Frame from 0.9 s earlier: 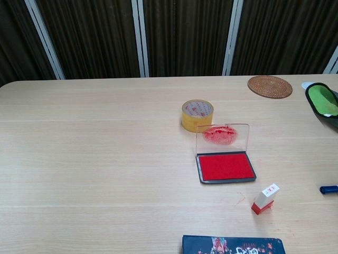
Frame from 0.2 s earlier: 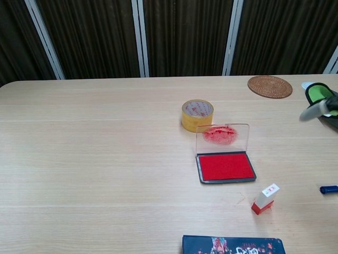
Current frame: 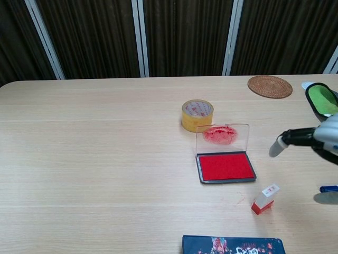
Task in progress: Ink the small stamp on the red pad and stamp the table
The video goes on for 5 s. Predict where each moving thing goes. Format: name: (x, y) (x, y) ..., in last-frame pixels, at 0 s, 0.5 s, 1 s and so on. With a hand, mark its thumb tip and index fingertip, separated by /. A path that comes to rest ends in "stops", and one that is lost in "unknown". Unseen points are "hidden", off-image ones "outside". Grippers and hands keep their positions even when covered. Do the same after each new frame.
small white stamp with red base: (265, 199) (265, 199) (265, 199) (266, 200) (265, 195) (252, 164) (242, 158) (235, 157) (233, 161) (233, 160) (242, 141)
silver robot hand: (314, 198)/(271, 155) (285, 201)/(253, 176) (284, 207)/(259, 189) (278, 202)/(261, 191) (270, 190)/(261, 185) (257, 159)/(249, 153) (246, 154)/(239, 147) (238, 153)/(232, 145) (236, 158)/(230, 150) (236, 157)/(230, 149) (247, 138)/(240, 131)

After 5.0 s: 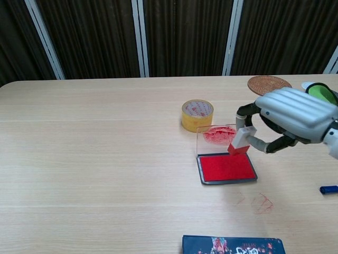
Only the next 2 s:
small white stamp with red base: (242, 141) (258, 172) (259, 185) (263, 189) (266, 190)
silver robot hand: (247, 138)/(240, 131) (263, 169)/(255, 161) (264, 182)/(256, 175) (269, 188)/(259, 179) (274, 198)/(257, 178)

